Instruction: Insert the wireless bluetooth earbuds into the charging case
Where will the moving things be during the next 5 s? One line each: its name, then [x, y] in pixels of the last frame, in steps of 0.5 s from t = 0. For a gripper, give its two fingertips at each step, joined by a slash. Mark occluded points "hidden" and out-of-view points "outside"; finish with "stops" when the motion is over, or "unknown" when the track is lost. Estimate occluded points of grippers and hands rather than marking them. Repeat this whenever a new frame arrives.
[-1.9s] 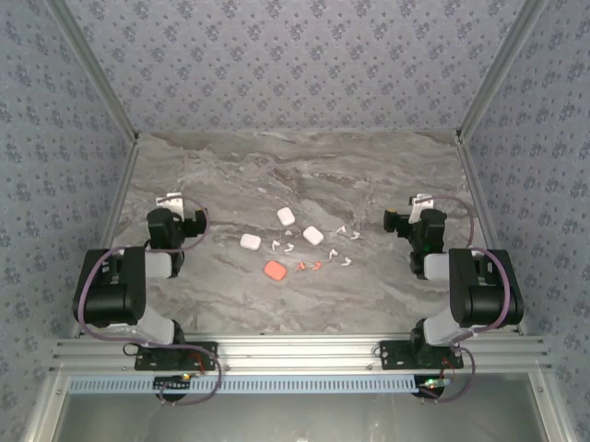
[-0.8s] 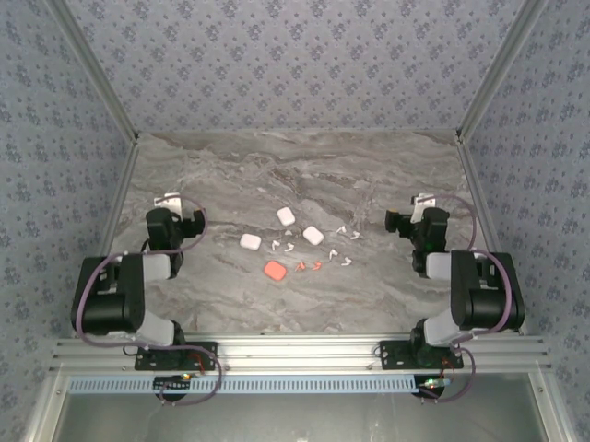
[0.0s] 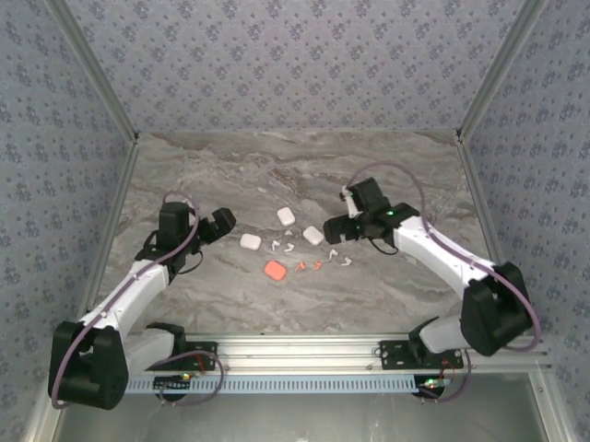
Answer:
white charging case: [313, 236] [313, 236] hidden hidden hidden [307, 213] [306, 214] [305, 212] [304, 205] stops
robot's left gripper: [207, 231]/[230, 216] [212, 232]/[234, 218] [212, 234]/[234, 219] [213, 230]/[236, 216] [255, 203]/[268, 198] [294, 209]/[304, 208] [307, 215]/[312, 215] [307, 212]/[309, 213] [300, 207]/[302, 210] stops
robot's right gripper: [331, 231]/[362, 223] [305, 239]/[330, 225] [307, 245]/[325, 234] [313, 241]/[324, 233] [314, 220]/[324, 208] [311, 221]/[320, 208] [309, 223]/[318, 209] [308, 230]/[325, 205] [319, 222]/[339, 201] [315, 214]/[332, 195] [312, 206]/[329, 188]

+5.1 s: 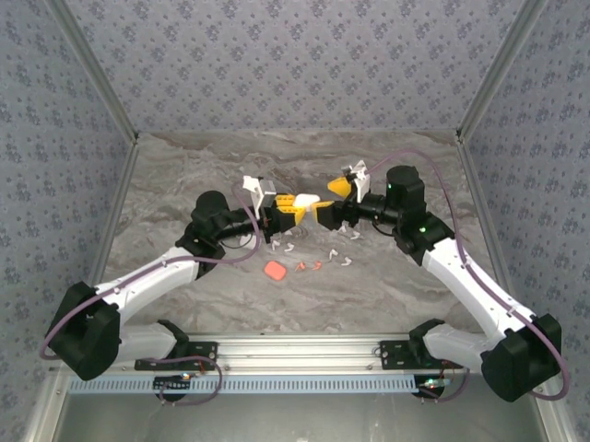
white charging case: [306, 203] [305, 205] [303, 207] [303, 209] [303, 211] [302, 212] [302, 211] [302, 209] [313, 213] [324, 216] [324, 215]
white earbud: [355, 236] [355, 236] [355, 236] [355, 236] [355, 236] [355, 236] hidden hidden hidden [335, 212] [330, 217]
robot's left gripper: [303, 205]/[305, 209] [305, 211]/[307, 215] [300, 215]/[301, 220] [299, 214]/[301, 219] [299, 215]/[301, 220] [299, 217]/[300, 222] [298, 217]/[300, 221] [298, 215]/[299, 220] [313, 219]/[314, 223] [321, 220]/[322, 224] [321, 220]/[322, 224]
robot's right gripper: [312, 205]/[329, 187] [316, 197]/[333, 180] [345, 196]/[364, 190] [360, 231]/[375, 234] [352, 229]/[364, 231] [351, 231]/[361, 232] [353, 232]/[359, 232] [356, 215]/[361, 214] [354, 197]/[359, 193] [337, 208]/[341, 201] [333, 212]/[337, 205]

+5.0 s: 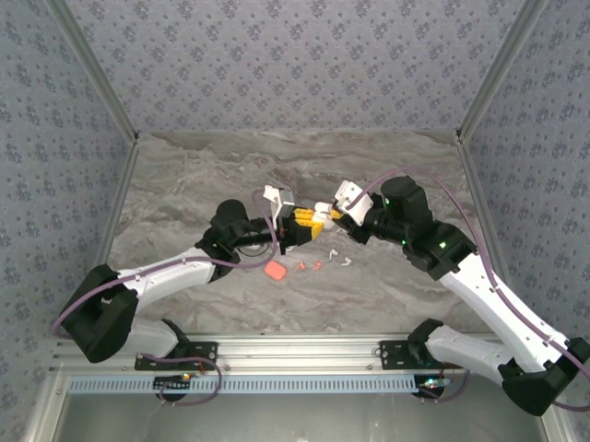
white charging case: [324, 215] [324, 215] [324, 215] [309, 209] [304, 213] [302, 214] [301, 215] [302, 216] [307, 217] [314, 218] [314, 218]
white earbud: [330, 216] [328, 218] [329, 217] [314, 212] [309, 216] [308, 217] [306, 218] [307, 219] [312, 219] [319, 220] hidden
white earbud: [341, 229] hidden [341, 229] [341, 229] [341, 229] [341, 229] hidden hidden [345, 201] [327, 201] [317, 209]
robot's left gripper: [321, 220]/[322, 224] [321, 221]/[322, 225] [321, 219]/[322, 223] [306, 215]/[308, 219] [299, 218]/[302, 223] [299, 219]/[301, 224] [298, 220]/[300, 225] [297, 221]/[299, 225] [304, 223]/[306, 227] [312, 223]/[314, 227] [312, 222]/[314, 226]
robot's right gripper: [333, 211]/[337, 205] [329, 217]/[333, 209] [331, 205]/[344, 187] [353, 204]/[369, 202] [348, 227]/[362, 227] [339, 224]/[350, 224] [339, 227]/[346, 227] [343, 223]/[347, 223] [352, 196]/[358, 194] [322, 202]/[326, 196] [317, 210]/[321, 204]

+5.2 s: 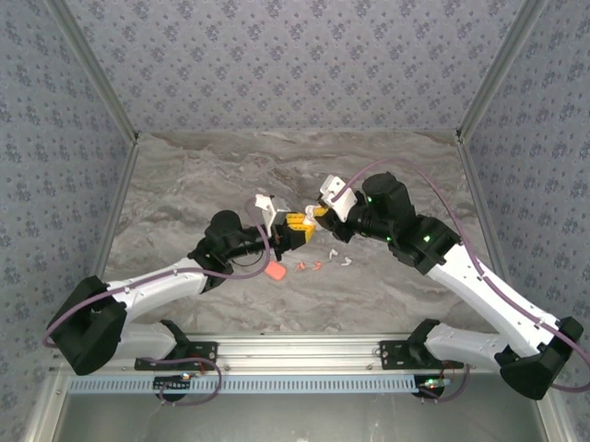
white charging case: [314, 218] [314, 219] [315, 218] [316, 215] [316, 214] [317, 215] [317, 217] [319, 216] [325, 212] [331, 208] [331, 208]
robot's left gripper: [312, 222]/[314, 226] [312, 223]/[314, 227] [312, 223]/[314, 227] [312, 219]/[314, 223] [313, 219]/[315, 223] [314, 220]/[316, 224] [314, 220]/[316, 224] [317, 217]/[319, 220] [325, 211]/[329, 210] [331, 210]/[334, 209] [326, 209]/[334, 207]
robot's right gripper: [315, 211]/[319, 205] [312, 217]/[315, 211] [312, 216]/[321, 200] [329, 205]/[346, 193] [313, 213]/[324, 204] [313, 216]/[323, 205] [317, 222]/[327, 208] [345, 207]/[373, 197] [370, 215]/[404, 213] [374, 221]/[408, 220] [378, 223]/[410, 227]

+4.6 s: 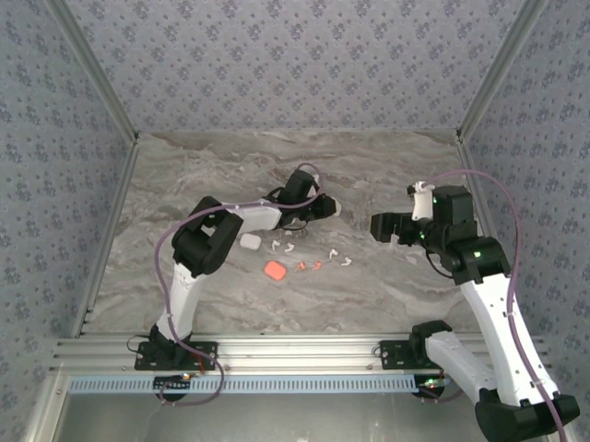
white charging case: [286, 216] [286, 216] [286, 216] [286, 216] hidden hidden hidden hidden [308, 213] stops
robot's left gripper: [331, 210]/[334, 209] [325, 209]/[333, 207] [311, 196]/[326, 194] [249, 192]/[278, 191] [195, 201]/[225, 194] [191, 212]/[222, 206] [191, 214]/[223, 209] [193, 215]/[220, 210] [228, 211]/[242, 209] [278, 209]/[286, 214] [304, 211]/[310, 216]
robot's right gripper: [375, 221]/[408, 220] [379, 223]/[410, 227] [375, 225]/[406, 231] [339, 239]/[371, 237] [297, 227]/[326, 217] [280, 222]/[305, 212] [281, 223]/[297, 215] [289, 226]/[300, 219] [309, 220]/[318, 209] [315, 218]/[325, 204] [313, 223]/[321, 208]

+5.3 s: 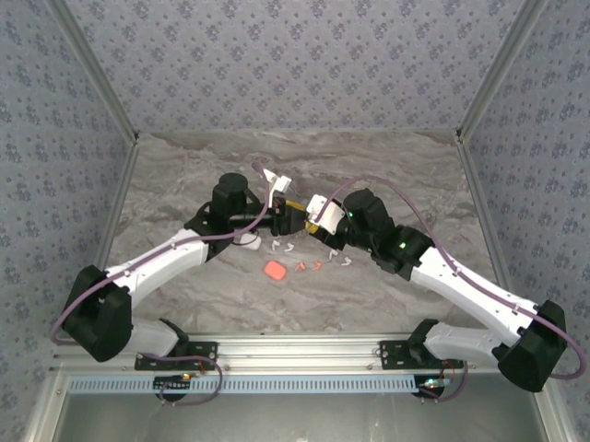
white charging case: [307, 216] [308, 214] [307, 204] [302, 197] [302, 195] [301, 193] [303, 199] [299, 207] [293, 212] stops
robot's left gripper: [309, 212]/[314, 217] [311, 215]/[313, 217] [300, 204]/[303, 206] [297, 196]/[299, 199] [297, 196]/[299, 200] [295, 194]/[298, 198] [299, 202]/[302, 206] [295, 213]/[297, 217] [289, 215]/[291, 220] stops
robot's right gripper: [312, 224]/[320, 209] [309, 229]/[321, 207] [327, 226]/[349, 197] [319, 211]/[334, 192] [311, 198]/[324, 185] [311, 191]/[323, 179] [318, 188]/[331, 176] [344, 224]/[360, 223] [347, 254]/[360, 255] [343, 260]/[354, 261] [342, 259]/[352, 259]

